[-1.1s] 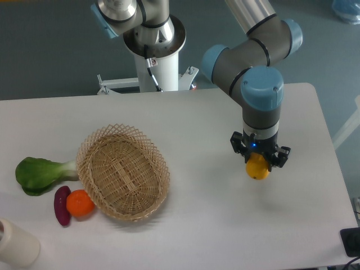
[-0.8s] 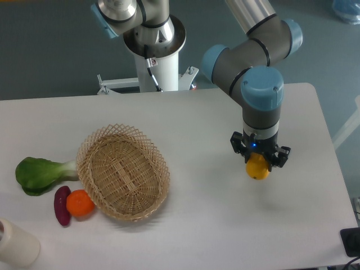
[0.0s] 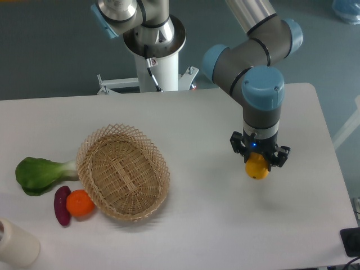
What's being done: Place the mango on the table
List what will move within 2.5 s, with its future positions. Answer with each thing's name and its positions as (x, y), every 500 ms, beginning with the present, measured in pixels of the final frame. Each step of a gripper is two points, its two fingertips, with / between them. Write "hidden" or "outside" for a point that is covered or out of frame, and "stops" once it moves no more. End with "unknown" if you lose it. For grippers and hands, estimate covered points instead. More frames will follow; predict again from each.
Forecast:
yellow mango: (257, 166) (255, 166) (249, 174) (244, 184) (242, 189) (242, 194)
gripper: (264, 166)/(253, 162) (262, 166)/(251, 162) (256, 172)/(246, 169) (250, 185)/(239, 182) (251, 187)/(238, 183) (264, 191)/(233, 182)

